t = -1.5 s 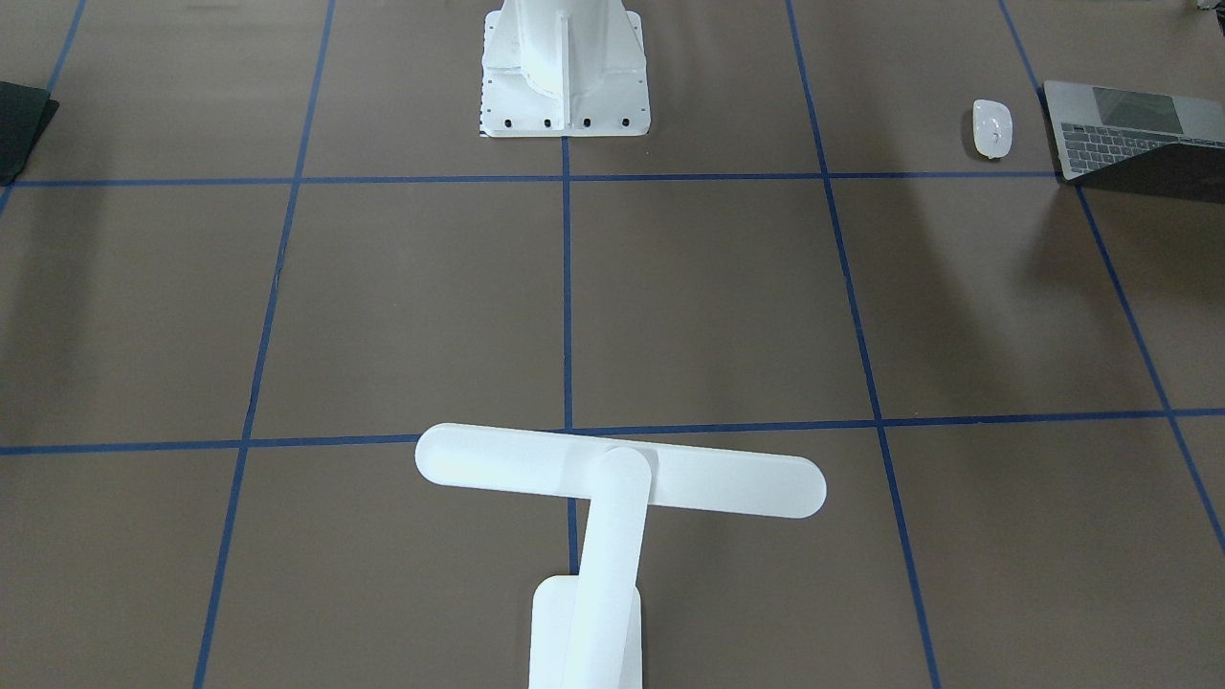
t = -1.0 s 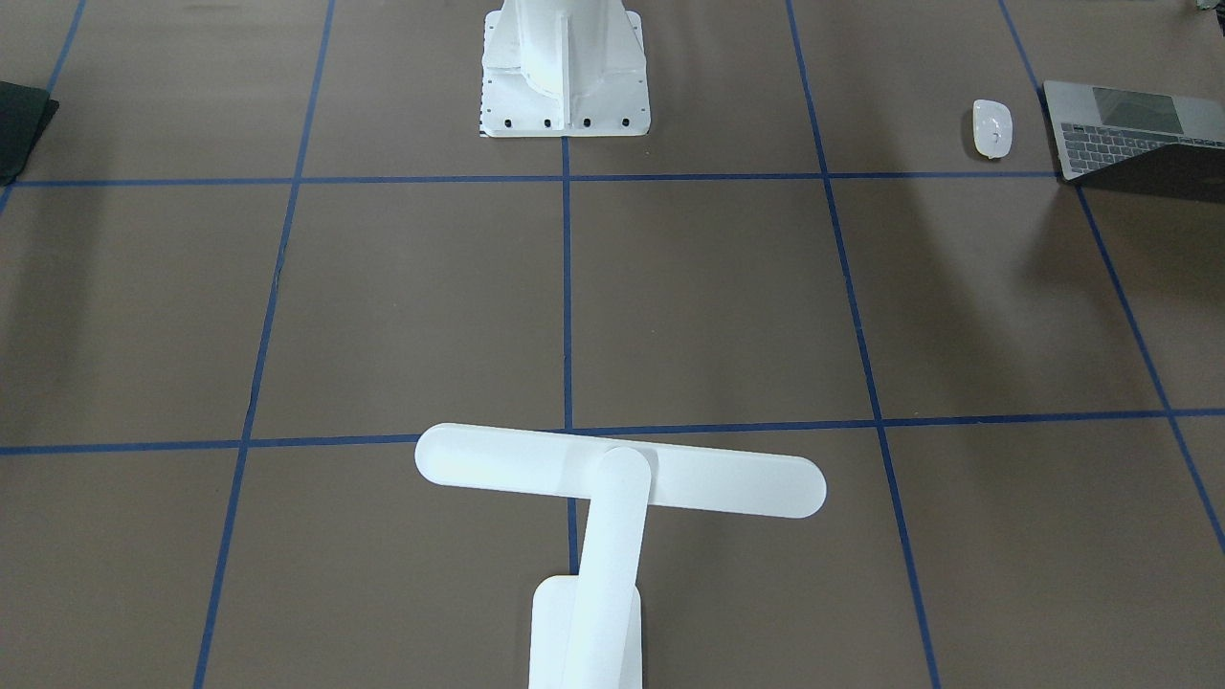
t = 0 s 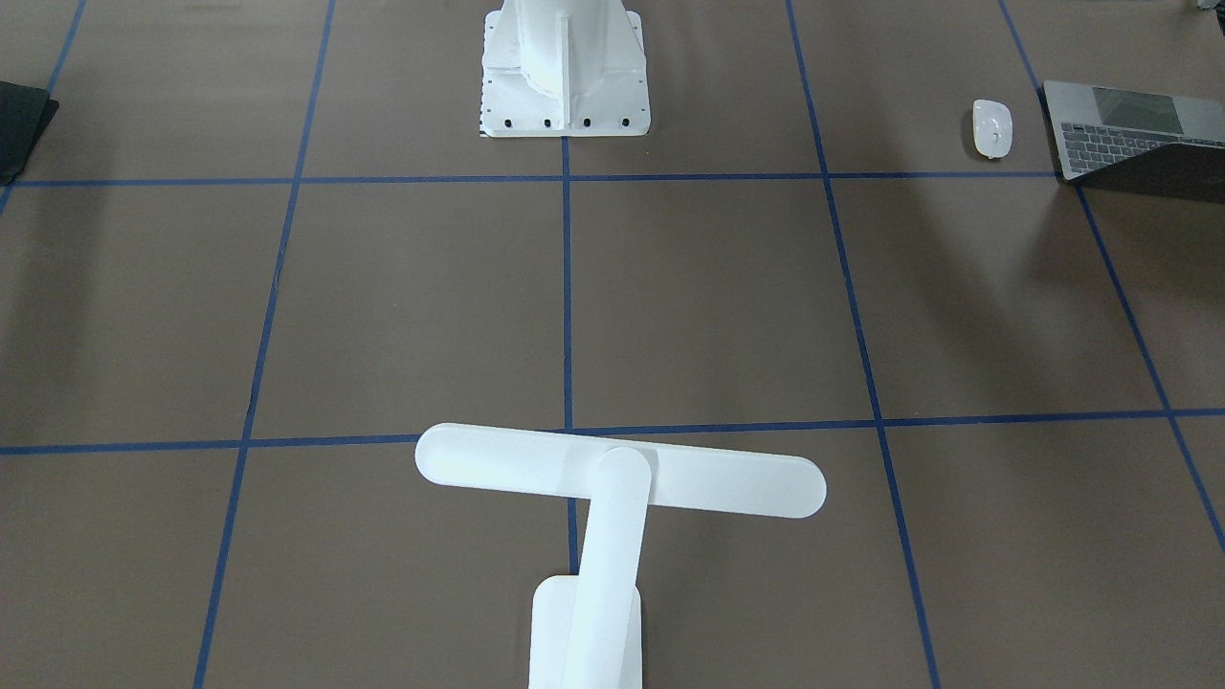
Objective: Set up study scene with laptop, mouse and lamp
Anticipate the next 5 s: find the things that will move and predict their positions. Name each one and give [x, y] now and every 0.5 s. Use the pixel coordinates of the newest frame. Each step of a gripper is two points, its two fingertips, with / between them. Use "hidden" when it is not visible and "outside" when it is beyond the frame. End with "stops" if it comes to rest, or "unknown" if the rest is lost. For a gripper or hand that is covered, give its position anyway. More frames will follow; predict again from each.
grey laptop: [1154, 144] [1161, 158] [1168, 173] [1167, 184] [1164, 193] [1141, 203] [1078, 214] [1007, 219] [925, 216] [853, 215] [809, 225]
robot's left gripper: outside outside outside outside outside outside outside [1101, 199]/[1101, 204] [956, 201]/[956, 206] [908, 205]/[907, 210] [832, 222]/[832, 227]

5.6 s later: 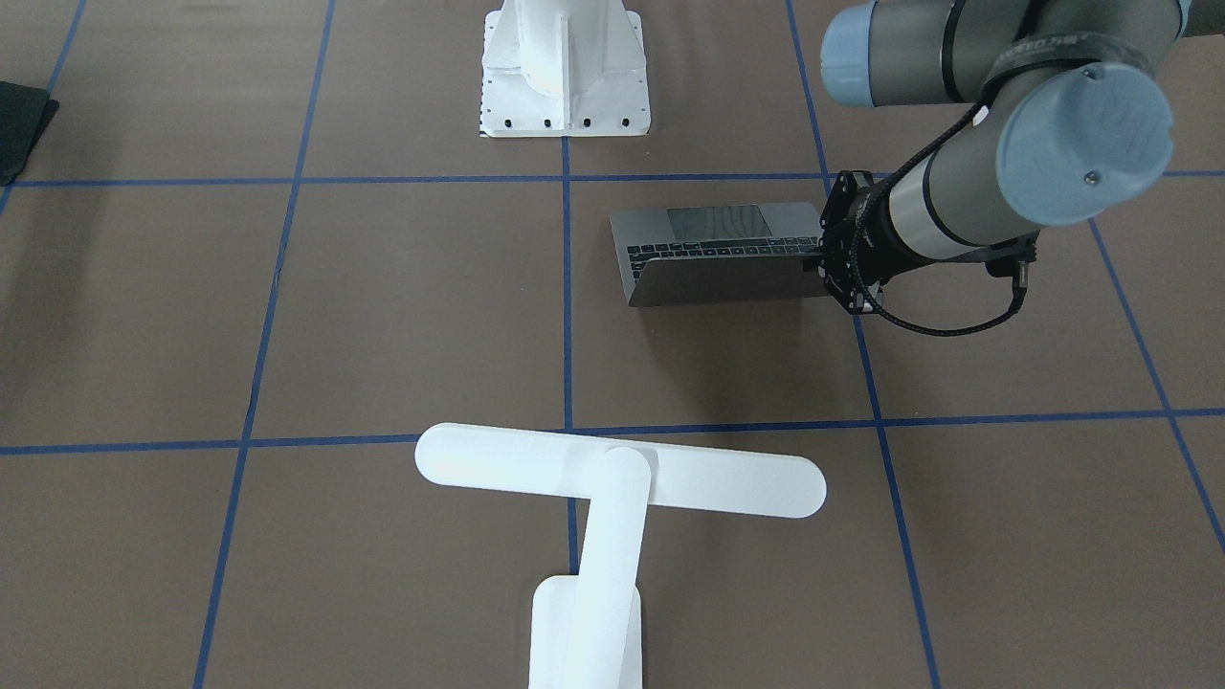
grey laptop: [739, 255] [728, 265] [717, 275] [712, 287] stops
robot's left gripper: [811, 259]/[812, 265] [798, 284]/[799, 289] [793, 302]/[793, 307] [779, 290]/[780, 318] [776, 272]/[778, 329] [789, 241]/[791, 323] [811, 227]/[812, 311] [811, 189]/[803, 268] [811, 179]/[779, 241] [838, 179]/[781, 219] [868, 189]/[804, 221]

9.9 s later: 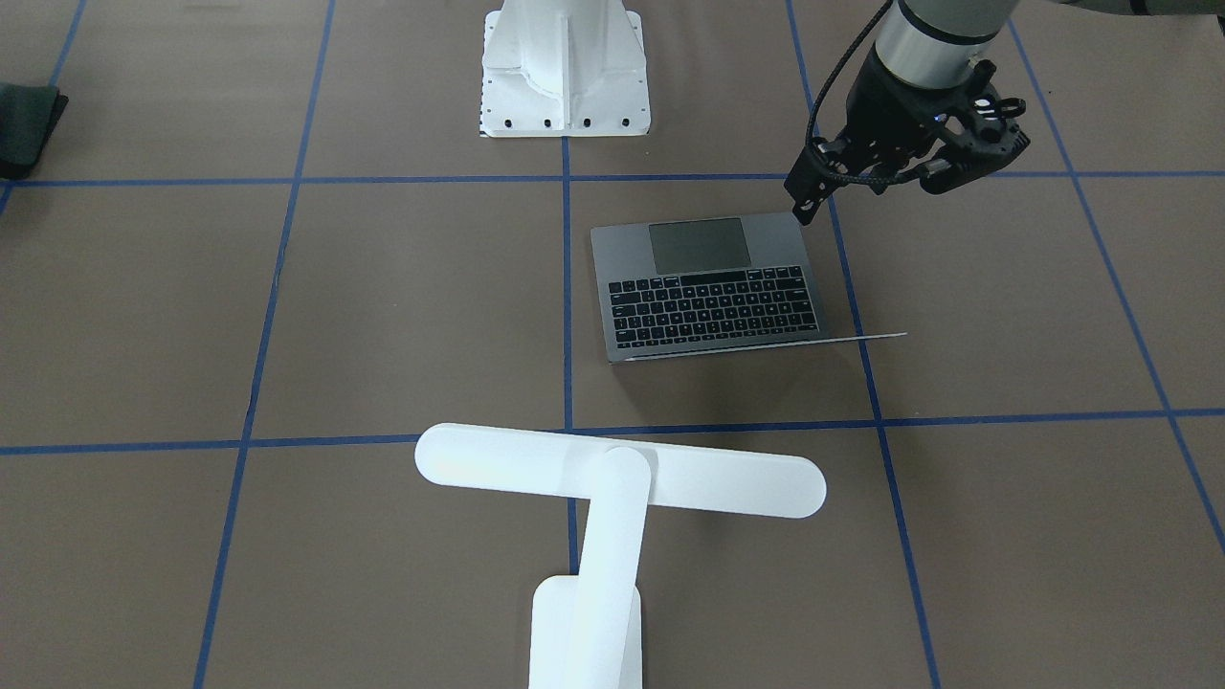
black mouse pad: [17, 126] [10, 135] [3, 144] [41, 158] [89, 173] [154, 193] [255, 221] [356, 249] [411, 254] [447, 258] [466, 269]
robot's left gripper: [871, 191]/[803, 218] [871, 196]/[802, 223] [874, 198]/[807, 226] [890, 204]/[823, 234] [944, 218]/[876, 250] [1036, 236]/[960, 262] [1113, 252]/[1031, 274] [1143, 256]/[1060, 277] [1162, 273]/[1080, 293] [1180, 281]/[1099, 302] [1185, 299]/[1107, 319]
robot's right gripper: outside outside outside outside [33, 159]/[32, 159] [152, 168]/[151, 168] [272, 211]/[271, 211] [346, 246]/[346, 246] [393, 249]/[392, 249] [436, 248]/[436, 247] [468, 266]/[468, 266]

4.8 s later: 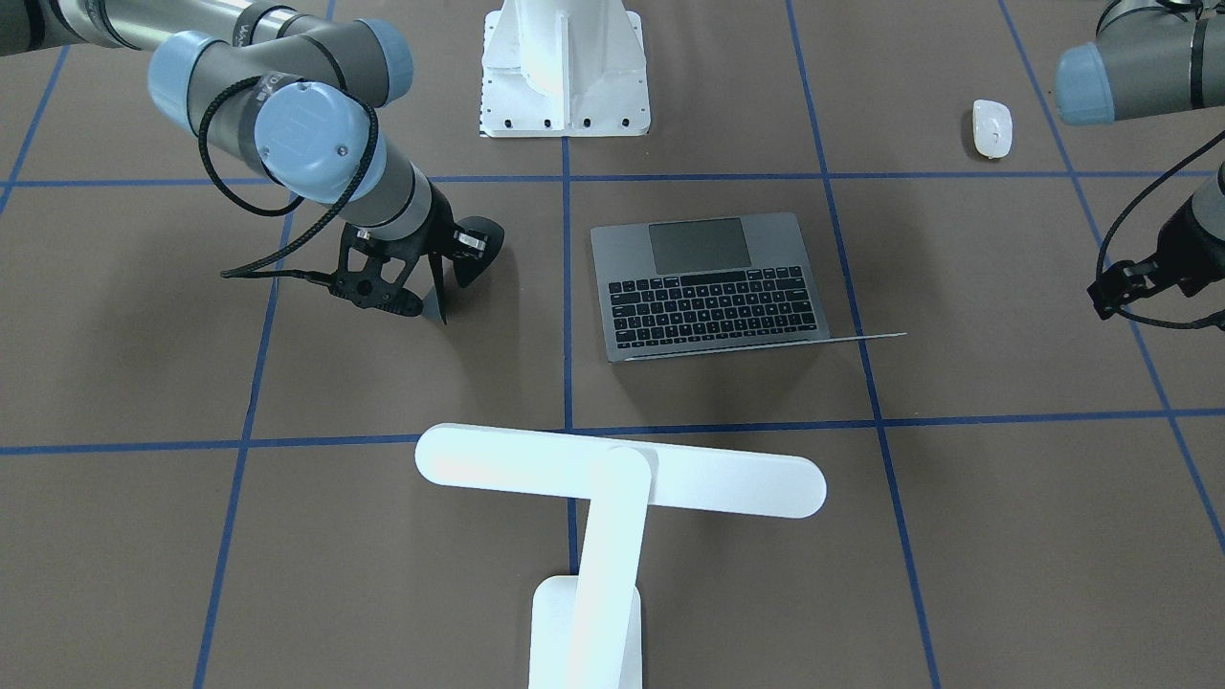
black mouse pad: [461, 262] [474, 278] [487, 294] [499, 310] [498, 317] [495, 319] stops
robot's left gripper: [1184, 291]/[1105, 311] [1186, 303]/[1109, 322] [1188, 304]/[1111, 323] [1190, 304]/[1113, 323] [1191, 304]/[1113, 323] [1194, 304]/[1116, 323] [1194, 304]/[1117, 324] [1194, 304]/[1116, 324] [1194, 305]/[1116, 324] [1198, 305]/[1119, 323] outside/[1164, 298]
robot's right gripper: [456, 255]/[456, 255] [482, 285]/[482, 284] [505, 308]/[505, 308] [517, 329]/[516, 329] [527, 339]/[527, 339] [531, 343]/[531, 343] [529, 347]/[523, 346] [545, 358]/[492, 349] [542, 369]/[476, 357] [520, 385]/[452, 372] [410, 390]/[342, 380]

